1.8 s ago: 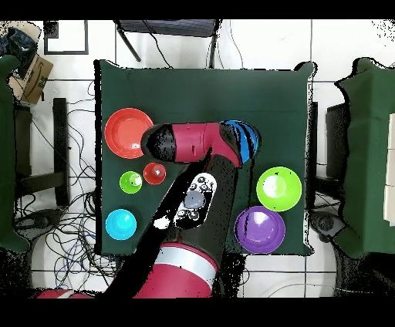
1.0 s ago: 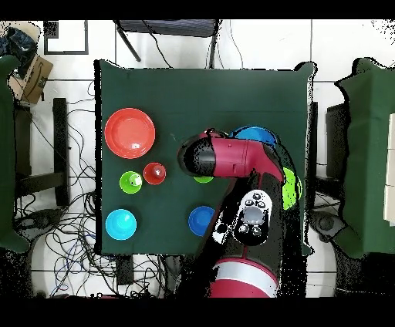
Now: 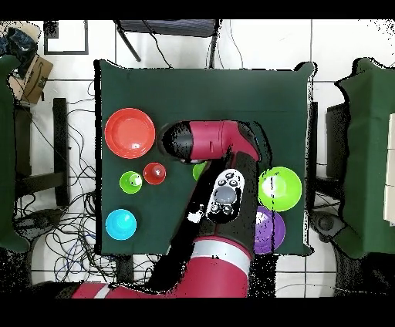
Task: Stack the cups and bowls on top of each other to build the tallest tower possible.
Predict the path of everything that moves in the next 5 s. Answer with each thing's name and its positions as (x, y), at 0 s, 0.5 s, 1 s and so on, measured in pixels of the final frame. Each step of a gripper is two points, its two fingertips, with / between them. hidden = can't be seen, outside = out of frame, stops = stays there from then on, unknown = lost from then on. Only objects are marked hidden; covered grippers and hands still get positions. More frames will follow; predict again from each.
large blue bowl: hidden hidden hidden (227, 133) (227, 122) (224, 122) (222, 125) (222, 125) (224, 125) (227, 126) (227, 129)
gripper: (216, 138)/(216, 138) (214, 136)/(214, 136) (210, 133)/(210, 133) (208, 125)/(208, 125) (208, 115)/(208, 115) (205, 117)/(205, 117) (204, 121)/(204, 121) (202, 119)/(202, 119) (204, 119)/(204, 119) (206, 120)/(206, 120) (207, 123)/(207, 123)

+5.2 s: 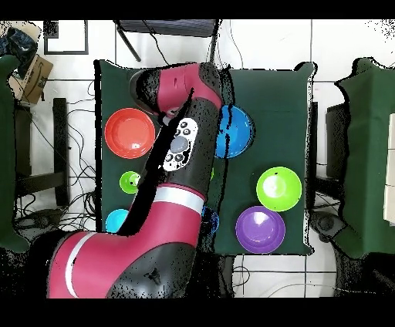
large blue bowl: (227, 131) (228, 132) (228, 132) (224, 134) (223, 135) (223, 135) (223, 135) (223, 135) (223, 133) (223, 126) (220, 115)
gripper: (207, 126)/(207, 126) (209, 127)/(209, 127) (208, 126)/(208, 126) (206, 130)/(206, 130) (205, 130)/(205, 130) (205, 130)/(205, 130) (205, 130)/(205, 130) (205, 130)/(206, 130) (201, 130)/(211, 133) (200, 130)/(210, 133) (200, 123)/(211, 126)

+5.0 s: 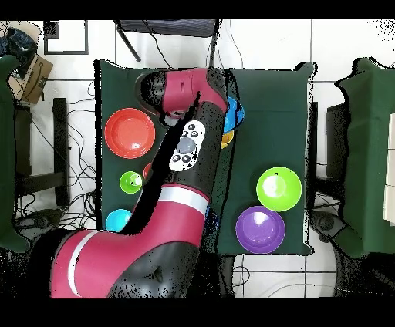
large blue bowl: (220, 115) (214, 120) (221, 129) stops
yellow cup: (222, 138) (222, 152) (231, 174) (237, 173) (242, 171) (247, 169) (250, 167) stops
gripper: (200, 123)/(211, 126) (206, 119)/(206, 119) (208, 119)/(208, 119) (211, 117)/(211, 117) (206, 93)/(206, 93) (186, 80)/(186, 80) (171, 77)/(171, 77) (159, 77)/(159, 77) (152, 76)/(152, 76) (135, 70)/(147, 75) (131, 73)/(144, 78)

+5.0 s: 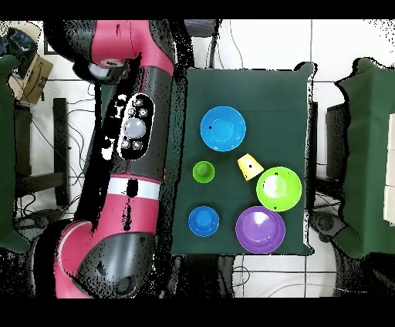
gripper: (131, 73)/(143, 78) (136, 73)/(149, 79) (143, 78)/(155, 84) (147, 80)/(158, 85) (145, 79)/(156, 85) (152, 77)/(163, 82) (154, 77)/(165, 82) (144, 79)/(155, 83) (130, 79)/(141, 86) (128, 80)/(136, 90) (128, 80)/(136, 90)

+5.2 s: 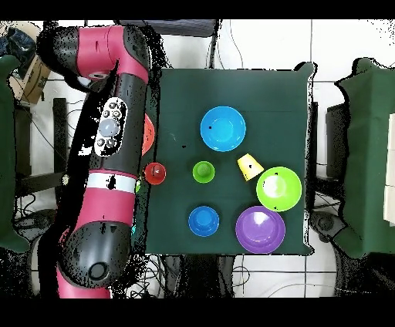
gripper: (128, 80)/(136, 90) (130, 79)/(138, 89) (137, 73)/(145, 83) (138, 73)/(146, 84) (139, 79)/(147, 89) (142, 85)/(149, 94) (145, 89)/(152, 97) (144, 94)/(151, 102) (141, 92)/(148, 101) (133, 88)/(141, 97) (121, 95)/(129, 104)

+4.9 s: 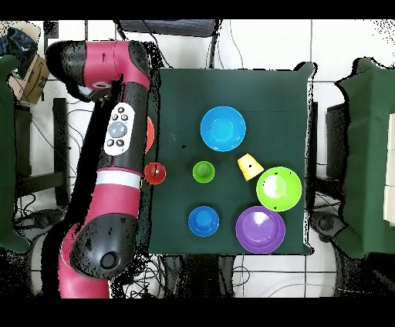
large red bowl: (130, 133) (130, 133) (130, 133) (130, 133) (130, 133) (132, 132) (137, 128) (142, 125) (156, 121) (178, 116) (191, 113)
gripper: (123, 93)/(130, 102) (123, 99)/(130, 108) (128, 100)/(135, 109) (131, 101)/(137, 110) (132, 107)/(138, 116) (132, 109)/(134, 112) (132, 106)/(132, 106) (133, 102)/(133, 102) (141, 94)/(141, 94) (170, 90)/(170, 90) (187, 88)/(187, 88)

